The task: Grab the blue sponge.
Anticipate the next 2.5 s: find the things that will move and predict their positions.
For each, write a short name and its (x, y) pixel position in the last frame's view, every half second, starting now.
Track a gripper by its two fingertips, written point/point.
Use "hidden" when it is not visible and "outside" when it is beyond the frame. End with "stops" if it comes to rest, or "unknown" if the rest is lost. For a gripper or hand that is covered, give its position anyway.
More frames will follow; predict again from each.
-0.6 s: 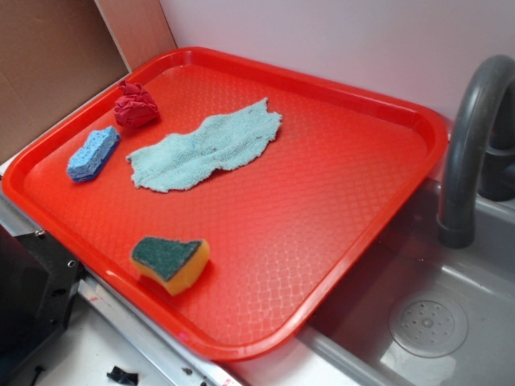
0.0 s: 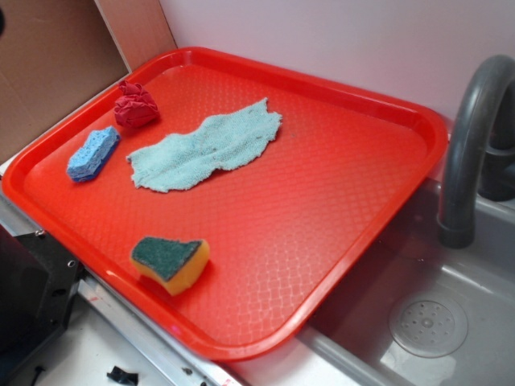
blue sponge: (93, 154) (93, 154) (93, 154) (95, 154) (97, 155) (82, 149)
robot's right gripper: outside/(18, 34) (0, 76)/(61, 68) (42, 131)/(97, 122) (78, 164)/(129, 160) (96, 166)/(130, 164) (94, 137)/(126, 140)

